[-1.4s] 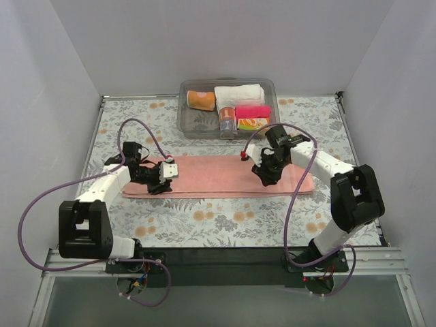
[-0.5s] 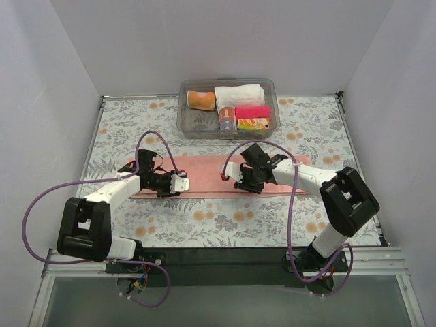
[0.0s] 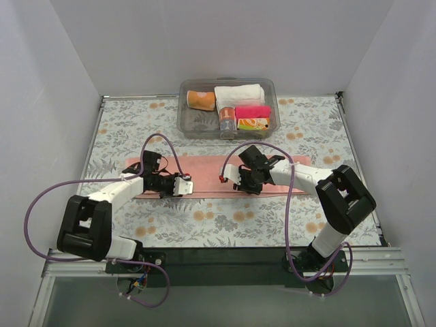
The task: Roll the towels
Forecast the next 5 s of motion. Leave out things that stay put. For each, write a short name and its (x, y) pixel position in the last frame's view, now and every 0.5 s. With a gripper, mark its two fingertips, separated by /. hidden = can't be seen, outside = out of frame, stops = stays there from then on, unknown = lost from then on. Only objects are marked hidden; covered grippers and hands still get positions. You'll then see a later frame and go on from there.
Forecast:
robot's left gripper: (183, 188)/(183, 194) (183, 189)/(183, 194) (183, 190)/(183, 192) (183, 189)/(183, 191) (182, 188)/(182, 191) (181, 188)/(180, 191) (181, 194)/(181, 196) (180, 186)/(180, 188) (180, 200)/(180, 203) (143, 174)/(147, 180) (123, 191)/(126, 193)
robot's right gripper: (248, 193)/(249, 187) (248, 193)/(249, 186) (248, 195)/(249, 188) (249, 194)/(249, 189) (250, 191)/(250, 189) (250, 191)/(250, 190) (249, 194)/(249, 193) (251, 188)/(251, 187) (250, 199)/(250, 196) (253, 189)/(255, 180) (268, 187)/(271, 183)

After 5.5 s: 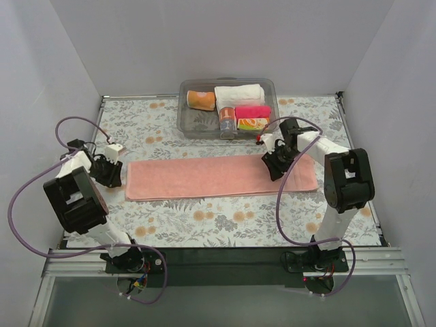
long pink towel: (222, 177) (222, 177) (222, 177) (222, 177) (222, 177) (223, 176) (224, 176) (228, 175) (243, 174) (236, 174) (228, 174)
robot's left gripper: (117, 181)/(122, 184) (133, 158)/(141, 166) (140, 159)/(146, 165) (158, 164)/(162, 165) (140, 163)/(143, 164) (141, 153)/(146, 156) (142, 144)/(149, 149) (142, 146)/(149, 151) (142, 146)/(149, 152) (139, 145)/(154, 154) (137, 147)/(153, 154)
robot's right gripper: (272, 179)/(278, 173) (314, 168)/(324, 167) (310, 159)/(314, 160) (296, 156)/(298, 156) (296, 159)/(298, 160) (303, 146)/(312, 148) (311, 165)/(323, 166) (307, 168)/(311, 167) (332, 162)/(333, 162) (291, 156)/(292, 156) (265, 163)/(266, 163)

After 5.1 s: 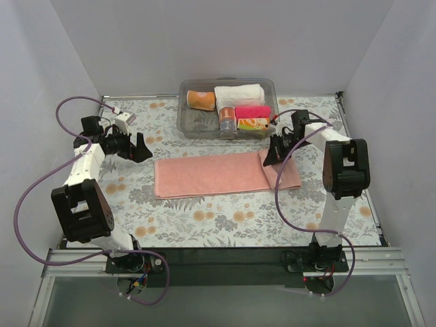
long pink towel: (227, 174) (227, 174) (227, 174) (223, 177) (219, 180) (215, 183) (215, 183) (215, 183) (215, 183) (213, 183) (210, 184)
robot's left gripper: (136, 147)/(153, 154) (136, 147)/(153, 154) (161, 160)/(167, 164) (166, 172)/(169, 173) (159, 156)/(166, 159) (220, 155)/(226, 167) (237, 162)/(244, 172) (243, 168)/(248, 175) (246, 170)/(247, 172) (239, 166)/(245, 175) (184, 153)/(192, 158)
robot's right gripper: (264, 164)/(265, 165) (259, 163)/(265, 164) (280, 158)/(283, 158) (278, 182)/(280, 182) (270, 181)/(272, 179) (274, 174)/(279, 168) (275, 176)/(280, 172) (278, 176)/(280, 174) (281, 175)/(281, 174) (280, 178)/(284, 175) (280, 182)/(283, 180)

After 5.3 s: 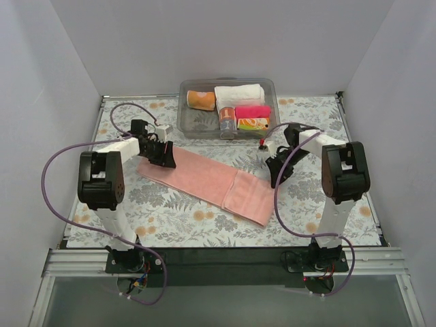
long pink towel: (208, 184) (186, 171) (164, 163) (163, 161) (161, 159) (160, 158) (161, 158) (162, 160) (163, 162) (164, 166) (164, 168)
robot's left gripper: (168, 164)/(175, 166) (150, 141)/(158, 143) (137, 131)/(148, 135) (163, 142)/(172, 157) (190, 197)/(191, 214) (188, 202)/(189, 217) (191, 199)/(192, 214) (190, 205)/(190, 208) (192, 212)/(192, 215) (191, 210)/(191, 213) (187, 206)/(187, 208)
robot's right gripper: (271, 188)/(273, 186) (237, 190)/(239, 188) (204, 186)/(206, 183) (203, 155)/(206, 151) (177, 172)/(179, 170) (180, 180)/(181, 179) (180, 181)/(182, 179) (181, 182)/(182, 180) (185, 189)/(186, 187) (180, 202)/(181, 200) (181, 205)/(181, 202)

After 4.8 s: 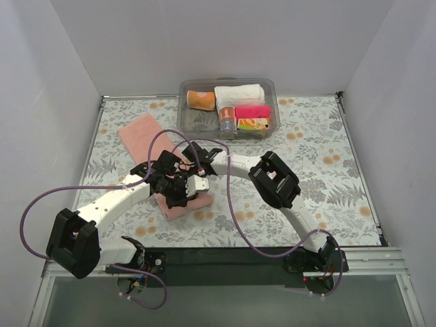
long pink towel: (164, 168) (165, 169) (165, 169) (164, 170) (164, 170) (160, 166) (159, 162) (157, 162) (156, 161) (156, 161) (161, 166)
robot's left gripper: (186, 204)/(187, 206) (187, 211)/(187, 214) (183, 202)/(184, 204) (177, 199)/(178, 201) (176, 198)/(176, 201) (169, 194)/(169, 196) (166, 189)/(167, 192) (153, 170)/(157, 183) (170, 195)/(171, 209) (172, 198)/(173, 202) (175, 205)/(175, 208)
robot's right gripper: (180, 208)/(181, 205) (176, 183)/(178, 179) (180, 192)/(180, 190) (180, 193)/(181, 189) (196, 180)/(200, 174) (198, 176)/(201, 172) (179, 180)/(181, 179) (177, 189)/(179, 188) (177, 189)/(179, 188) (178, 187)/(182, 185) (215, 156)/(221, 148)

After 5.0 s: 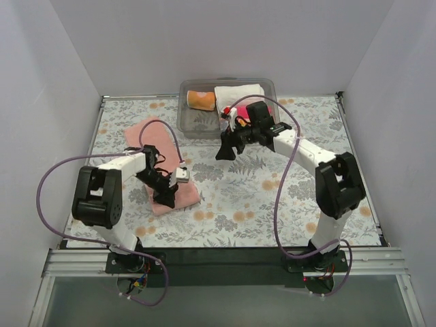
robot's left gripper: (175, 204)/(175, 207) (175, 204)/(175, 205) (175, 204)/(174, 205) (173, 201)/(173, 205) (145, 172)/(150, 182) (159, 193)/(160, 210) (174, 199)/(172, 210) (175, 204)/(175, 207) (174, 208)/(174, 209) stops
robot's right gripper: (215, 158)/(220, 149) (191, 197)/(187, 180) (184, 201)/(183, 198) (186, 204)/(186, 203) (185, 203)/(185, 201) (181, 201)/(181, 201) (181, 202)/(181, 201) (184, 195)/(185, 193) (206, 169)/(209, 162) (190, 209)/(185, 193) (182, 211)/(178, 203)

